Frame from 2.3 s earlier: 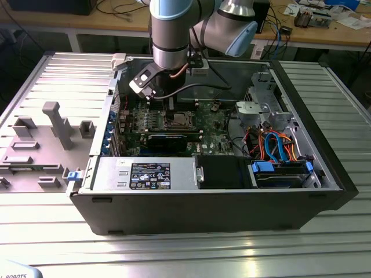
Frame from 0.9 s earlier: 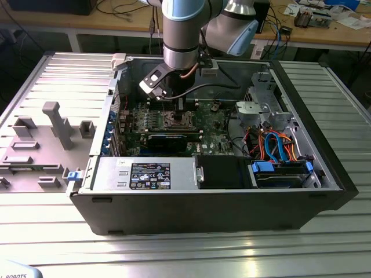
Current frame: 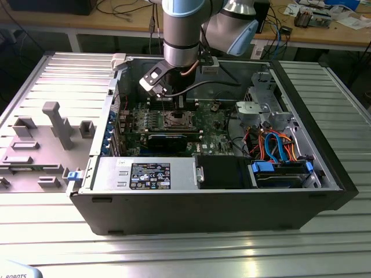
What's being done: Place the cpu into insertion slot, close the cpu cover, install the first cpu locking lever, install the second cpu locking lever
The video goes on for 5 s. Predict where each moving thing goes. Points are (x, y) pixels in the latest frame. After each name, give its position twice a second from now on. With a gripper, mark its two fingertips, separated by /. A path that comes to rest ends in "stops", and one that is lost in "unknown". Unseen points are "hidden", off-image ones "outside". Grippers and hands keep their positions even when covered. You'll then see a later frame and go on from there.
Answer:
gripper: (178, 117)/(178, 117) (178, 117)/(178, 116) (178, 116)/(178, 115) (178, 115)/(178, 114) (178, 114)/(178, 114) (178, 114)/(178, 114) (178, 113)/(178, 113) (178, 112)/(178, 112) (178, 111)/(178, 111) (178, 109)/(178, 109) (179, 107)/(179, 107)

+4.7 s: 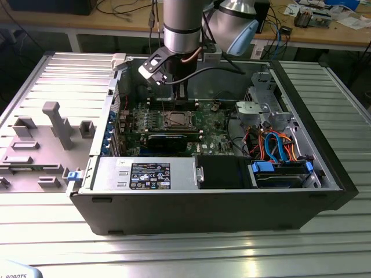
gripper: (179, 108)/(178, 108) (179, 106)/(179, 106) (179, 103)/(179, 103) stops

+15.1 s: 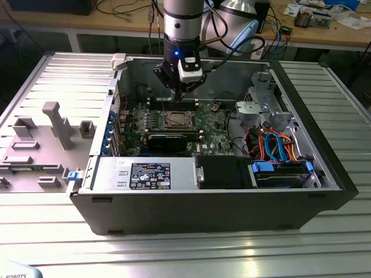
gripper: (179, 101)/(179, 101) (180, 101)/(180, 101) (180, 101)/(180, 101) (180, 101)/(180, 101) (177, 101)/(177, 101) (170, 101)/(170, 101) (165, 101)/(165, 101) (164, 101)/(164, 101) (164, 101)/(163, 101) (161, 101)/(161, 101) (160, 101)/(160, 101)

